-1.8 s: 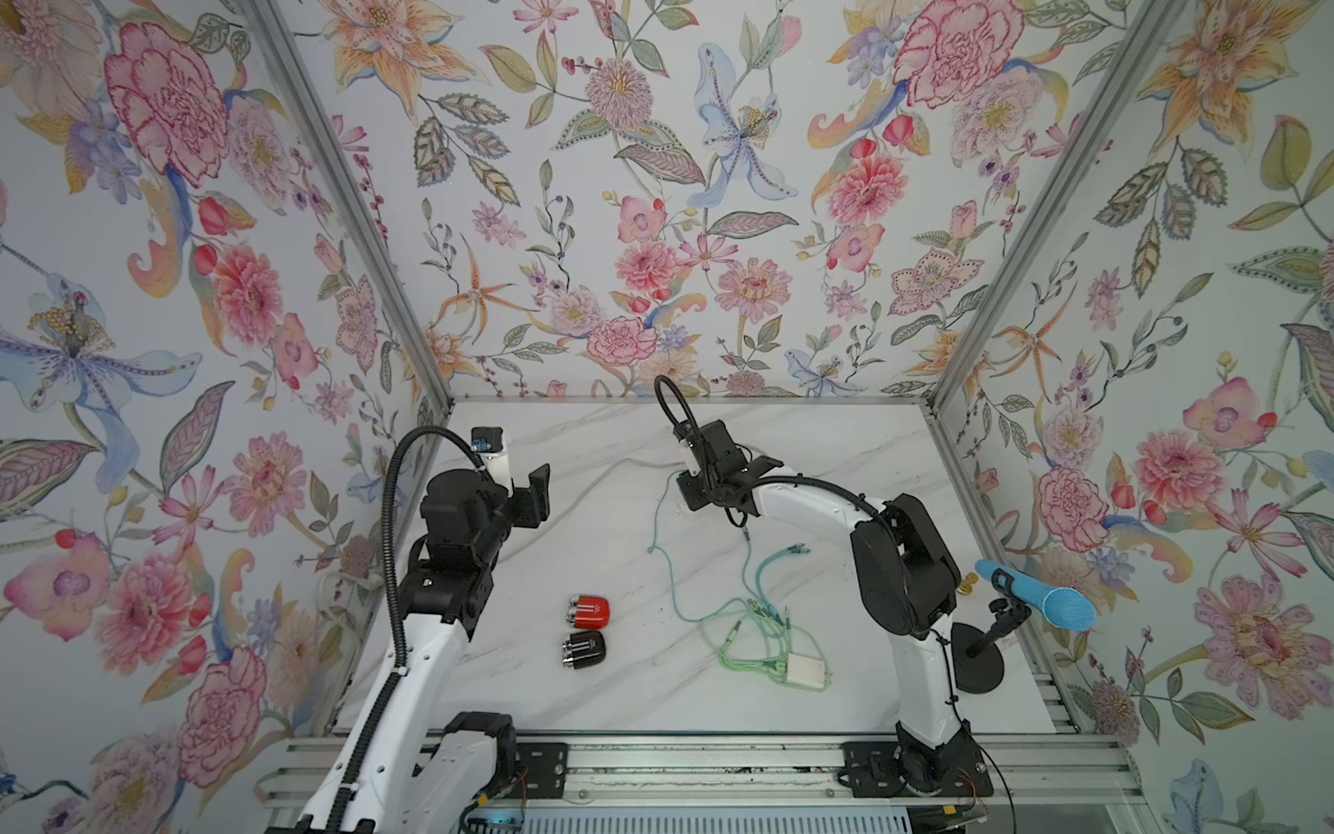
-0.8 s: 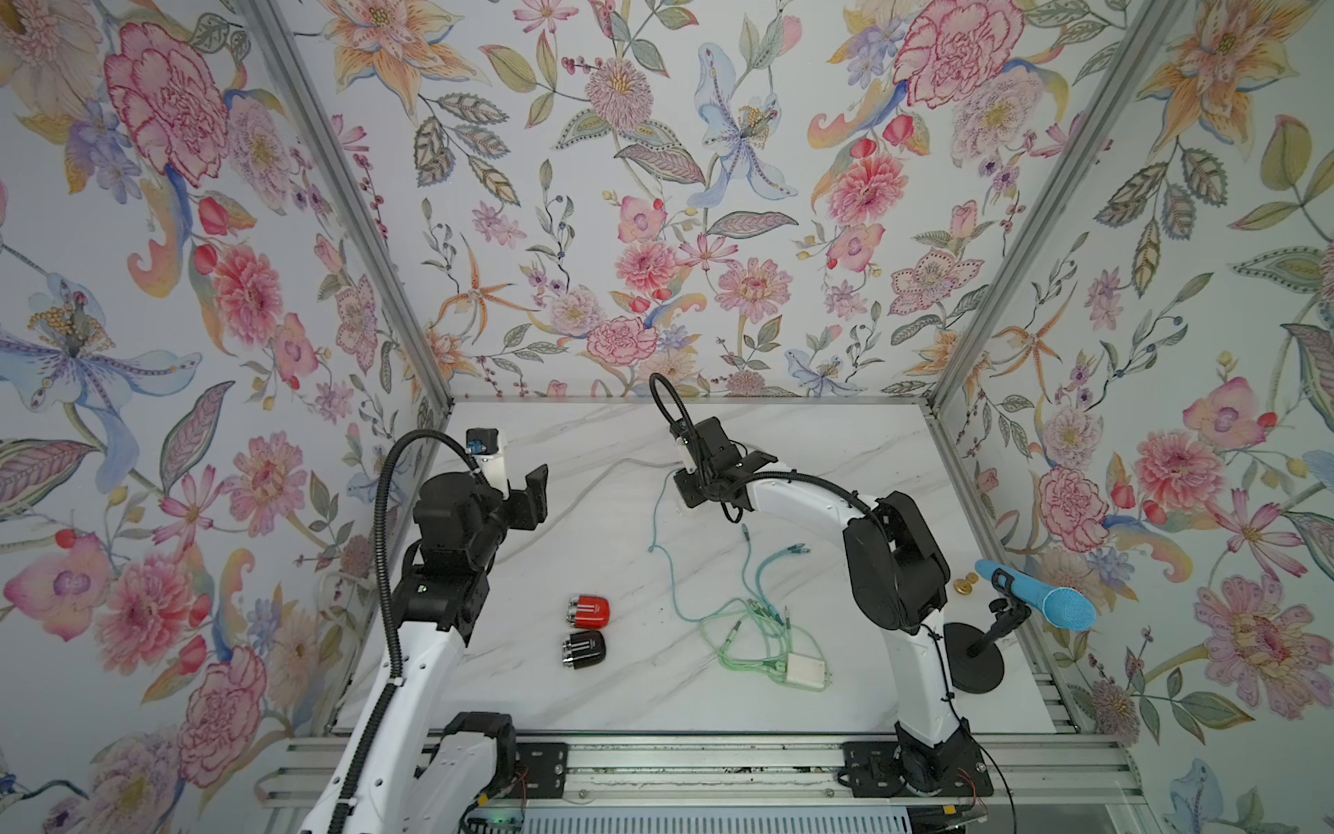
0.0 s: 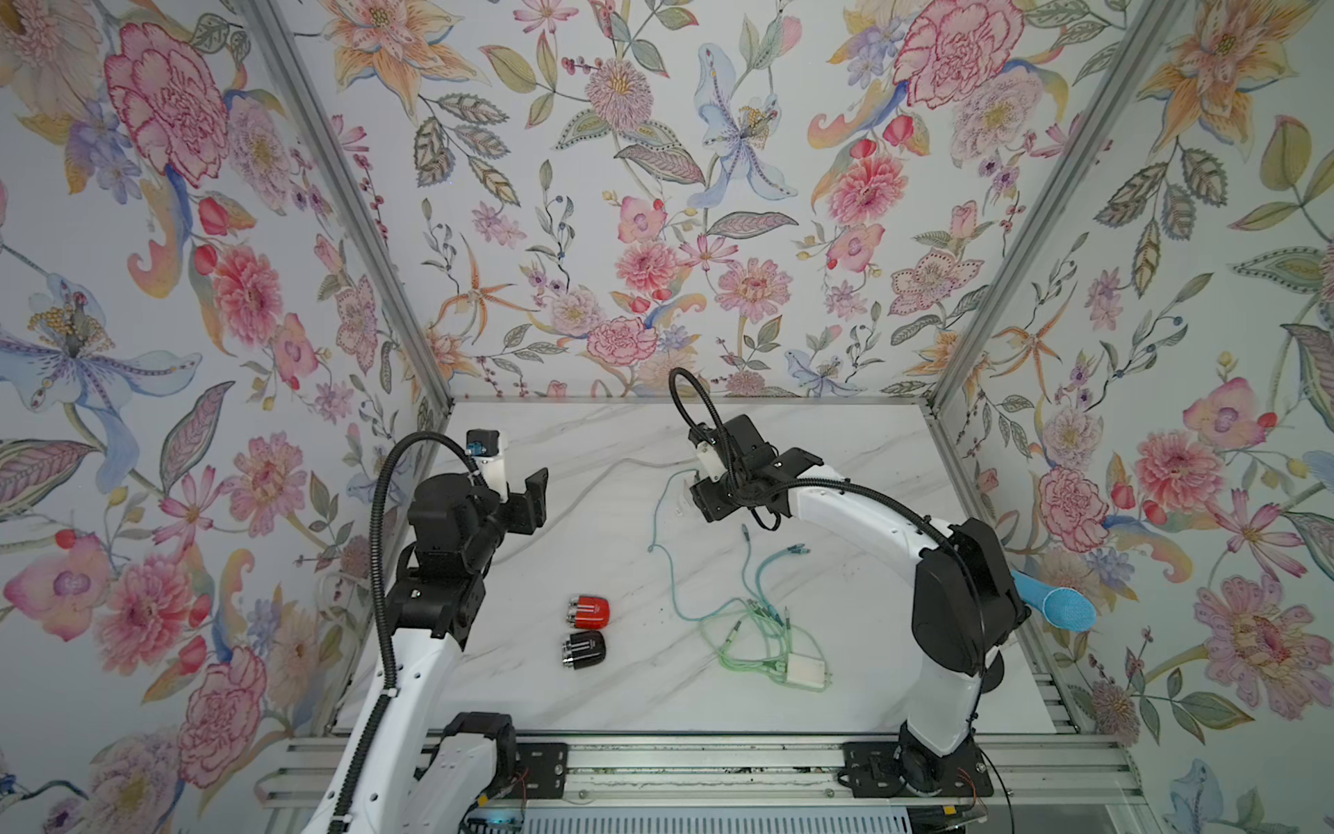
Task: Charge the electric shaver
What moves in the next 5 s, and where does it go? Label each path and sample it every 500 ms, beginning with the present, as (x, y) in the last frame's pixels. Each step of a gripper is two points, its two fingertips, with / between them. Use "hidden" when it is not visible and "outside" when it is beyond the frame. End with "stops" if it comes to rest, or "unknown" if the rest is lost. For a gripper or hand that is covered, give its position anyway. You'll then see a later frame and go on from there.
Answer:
robot's left gripper: (506, 469)/(546, 469) (557, 485)/(594, 490) (582, 499)/(618, 504) (582, 501)/(617, 505) (592, 507)/(625, 511) (639, 518)/(665, 530) (663, 525)/(686, 543) (675, 521)/(694, 542) (686, 529)/(695, 540) stops
robot's right gripper: (696, 501)/(724, 484) (752, 551)/(773, 545) (743, 549)/(759, 546) (745, 542)/(748, 542) (740, 526)/(740, 525) (726, 536)/(726, 536) (708, 541)/(708, 541) (702, 549)/(703, 548) stops

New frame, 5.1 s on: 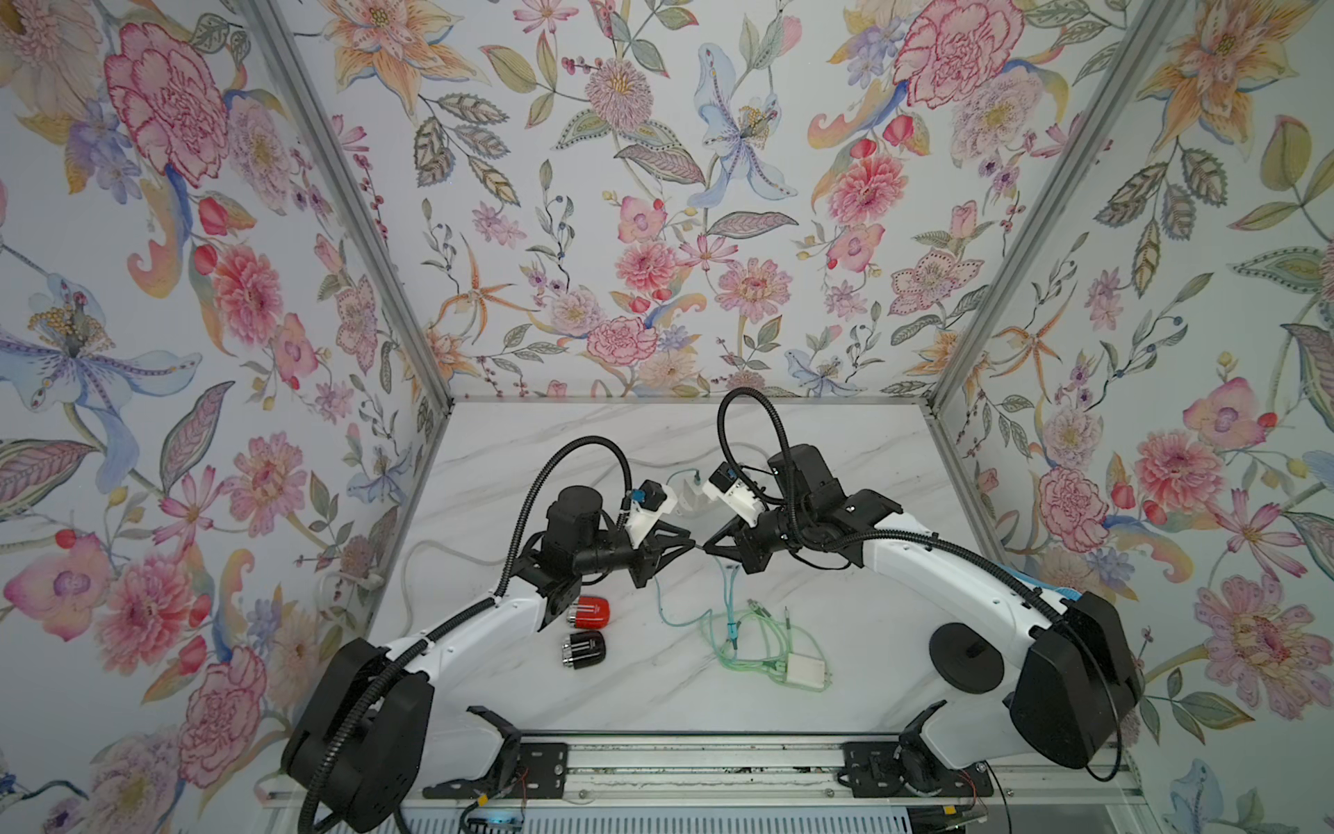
robot's left gripper: (690, 538)/(695, 545) (694, 543)/(695, 545) (693, 546)/(693, 547) (693, 542)/(693, 544) (692, 552)/(692, 554) (693, 554)/(693, 555) (692, 552)/(693, 553) (687, 538)/(693, 548) (686, 534)/(691, 542) (621, 498)/(643, 516) (568, 530)/(602, 576)

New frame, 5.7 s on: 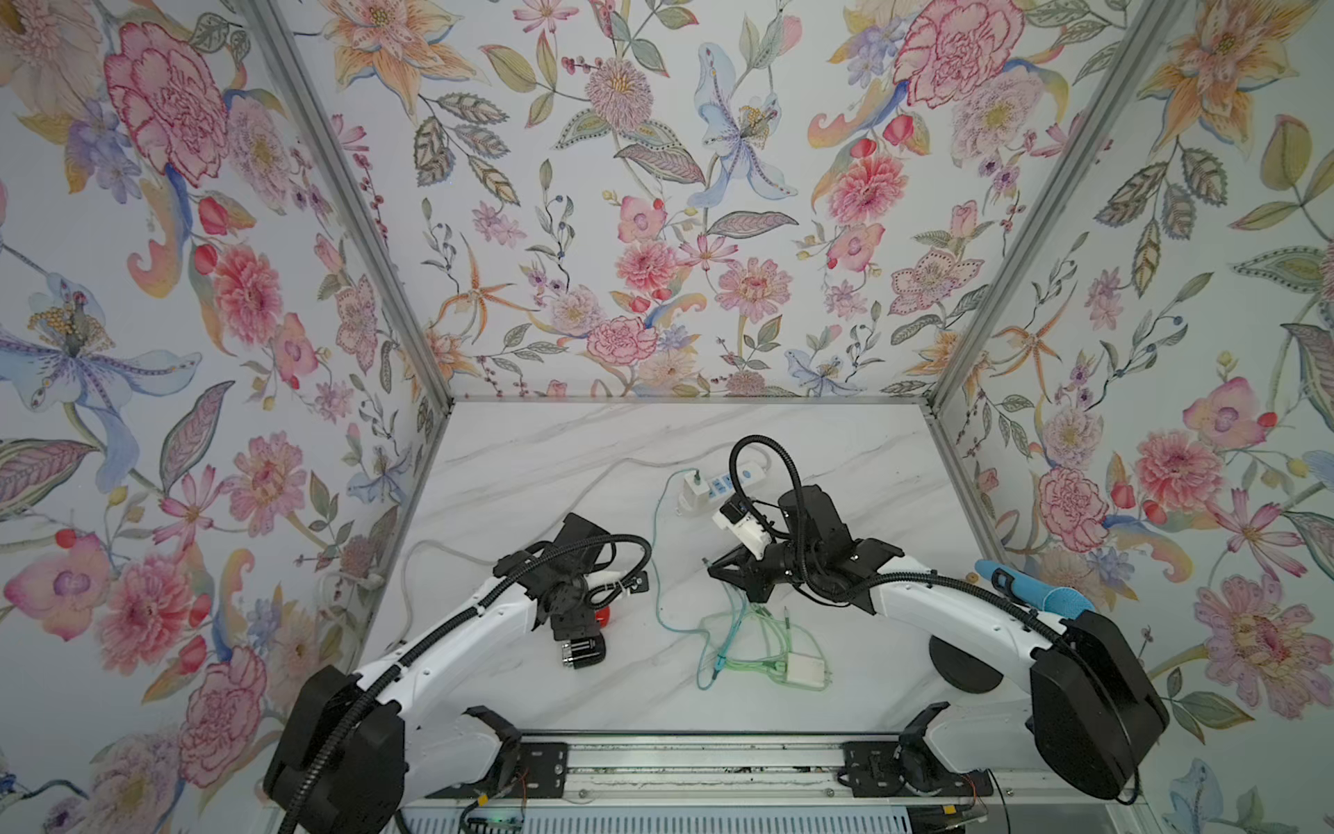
red electric shaver: (588, 611) hidden hidden hidden hidden hidden hidden (586, 525) (586, 524) hidden hidden
robot's left gripper: (582, 570)/(593, 620) (591, 583)/(598, 629) (615, 576)/(619, 596) (624, 565)/(631, 591) (570, 489)/(603, 506) (555, 520)/(587, 501) (563, 536)/(586, 506) (567, 534)/(587, 503) (576, 519)/(597, 500) (583, 538)/(614, 537) (598, 553)/(632, 561)

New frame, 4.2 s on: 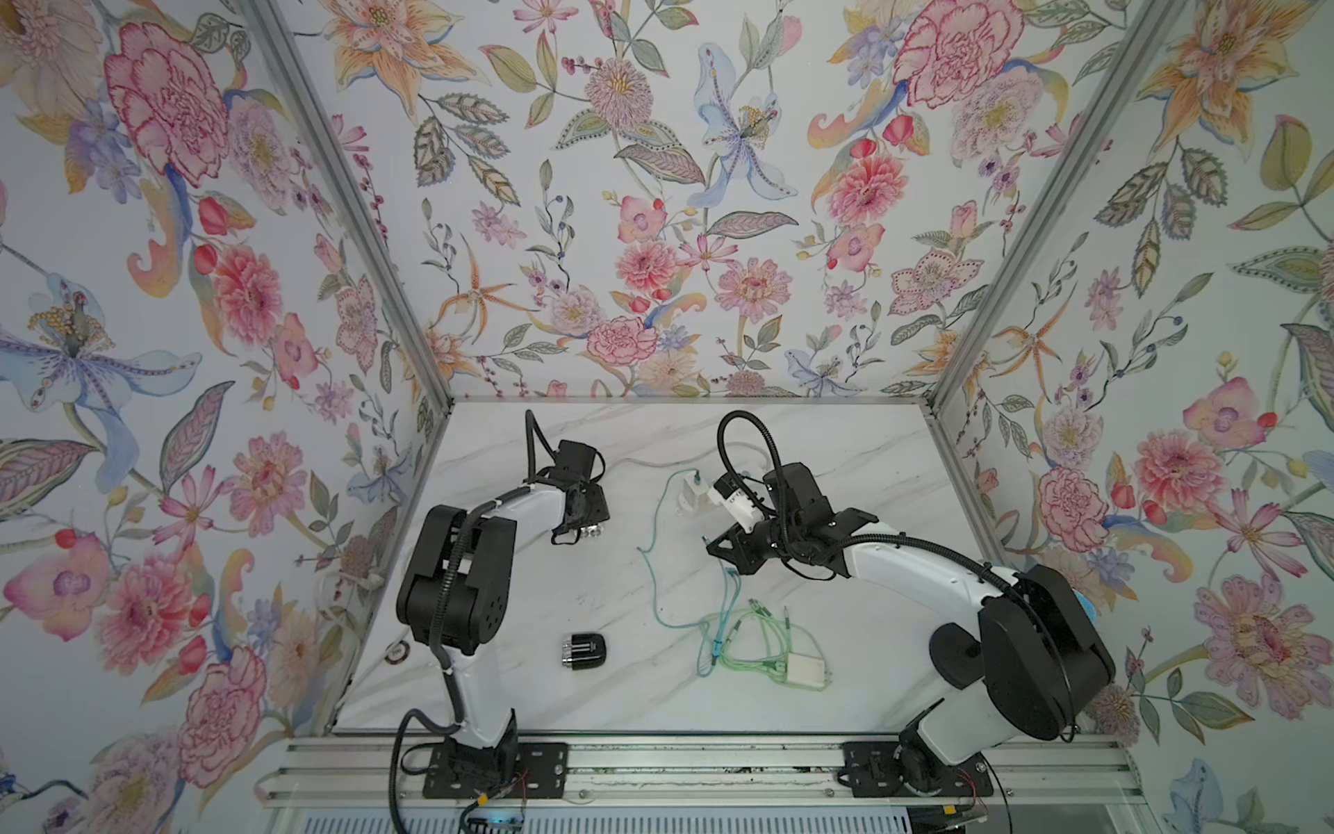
red electric shaver: (586, 523) hidden hidden (613, 559) hidden hidden hidden hidden hidden hidden hidden
robot's left gripper: (575, 519)/(600, 507) (599, 556)/(630, 561) (599, 547)/(634, 559) (600, 536)/(638, 548) (603, 554)/(634, 566) (607, 561)/(631, 574) (625, 572)/(651, 594) (629, 568)/(653, 588) (626, 567)/(651, 589) (628, 566)/(645, 581) (625, 570)/(639, 583)

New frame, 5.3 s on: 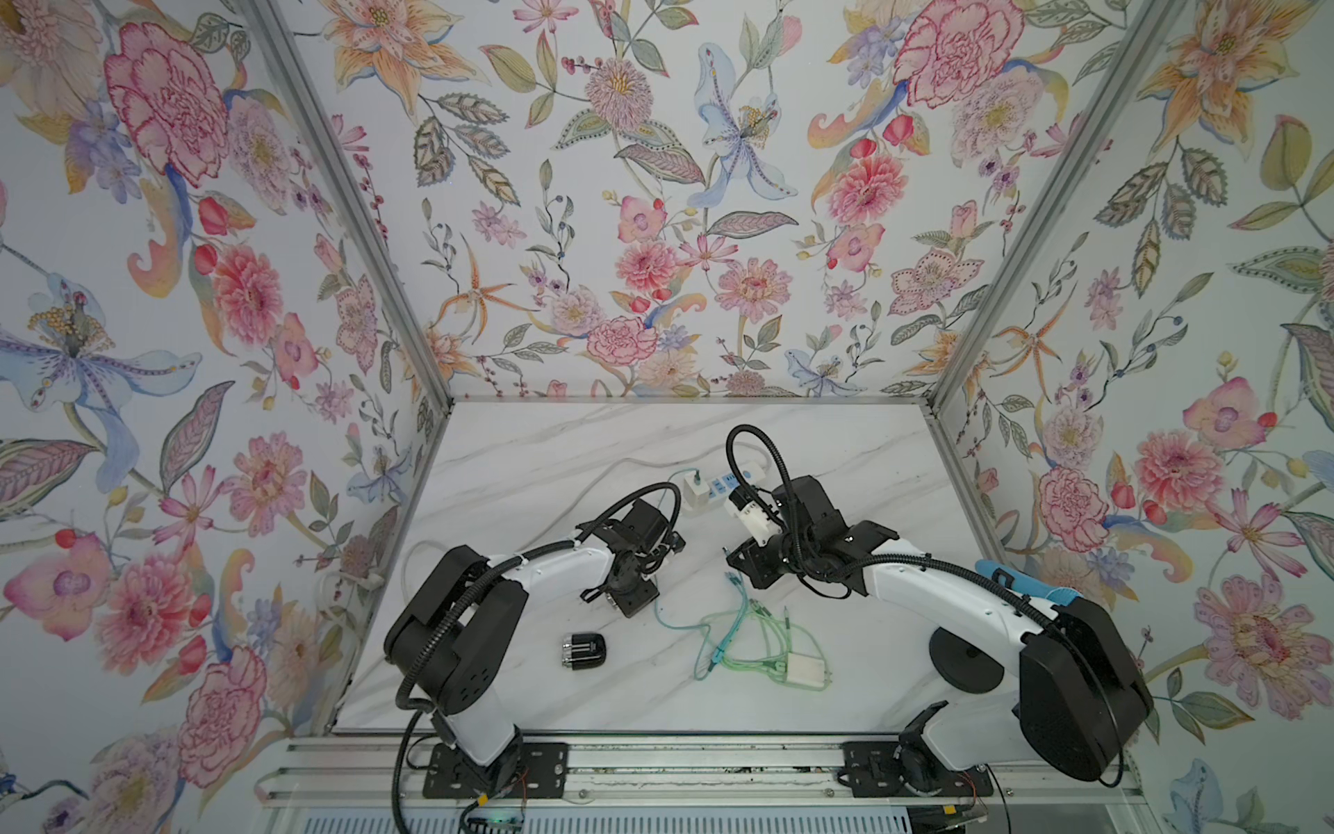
robot's left gripper: (626, 583)/(646, 603) (619, 586)/(643, 611) (616, 590)/(641, 616) (620, 592)/(641, 613) (624, 546)/(647, 568) stops
robot's right gripper: (728, 562)/(731, 560) (733, 571)/(736, 568) (737, 570)/(740, 567) (735, 568)/(739, 566) (734, 548)/(738, 545) (718, 567)/(722, 562) (736, 573)/(744, 569) (724, 577)/(733, 574) (724, 580)/(728, 578) (743, 573)/(753, 570) (750, 584)/(758, 583)

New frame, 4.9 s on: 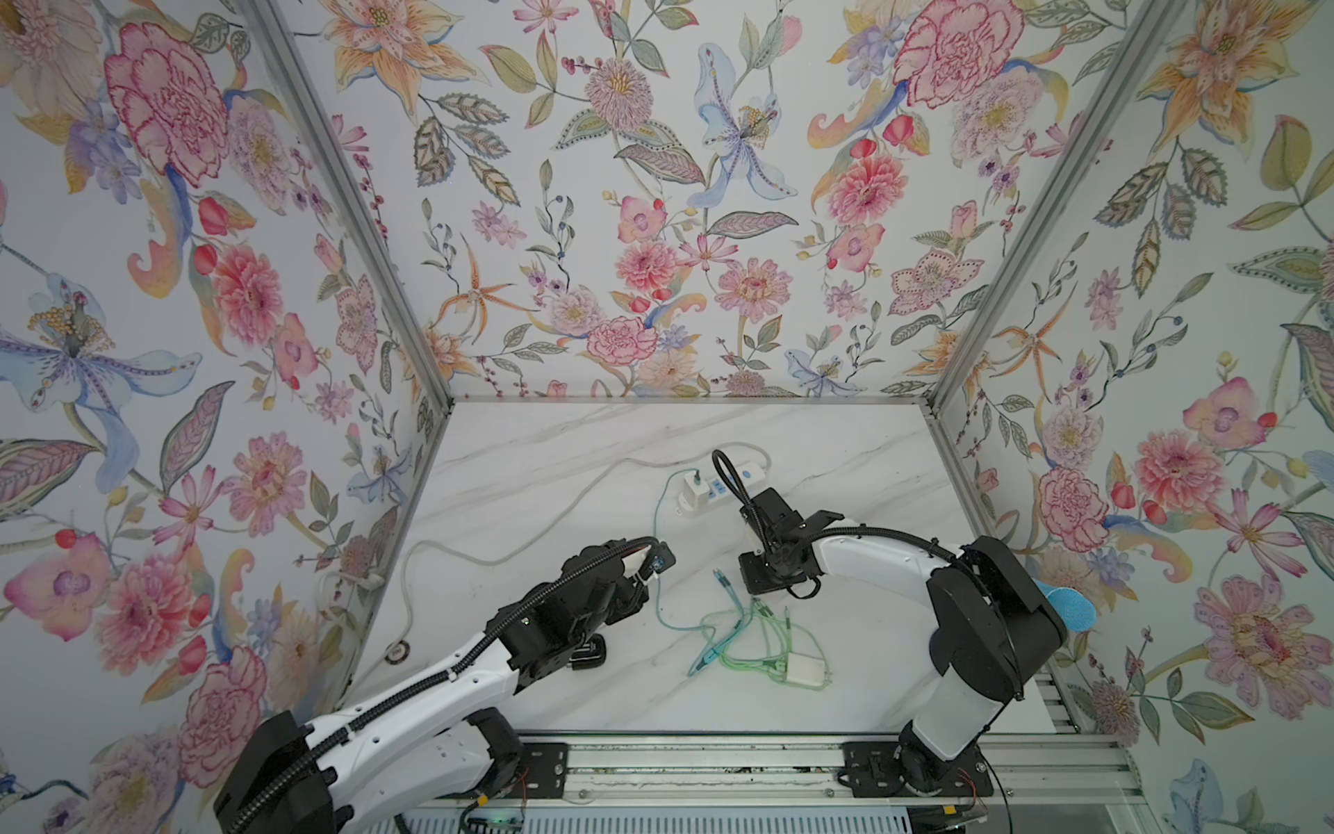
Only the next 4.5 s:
red electric shaver: hidden hidden hidden (625, 557) (625, 557) (625, 557) (630, 563) (638, 567) (647, 570) (654, 573)
robot's left gripper: (625, 545)/(646, 572) (624, 544)/(645, 570) (624, 543)/(645, 569) (625, 546)/(647, 573) (624, 548)/(646, 574) (624, 548)/(646, 574) (635, 553)/(655, 582) (649, 567)/(663, 599) stops
robot's right gripper: (750, 582)/(759, 580) (745, 582)/(747, 582) (718, 558)/(719, 558) (712, 567)/(713, 567) (713, 569)/(719, 566) (714, 566)/(716, 565) (721, 556)/(723, 555) (704, 567)/(705, 566) (687, 586)/(688, 585) (686, 590)/(686, 589)

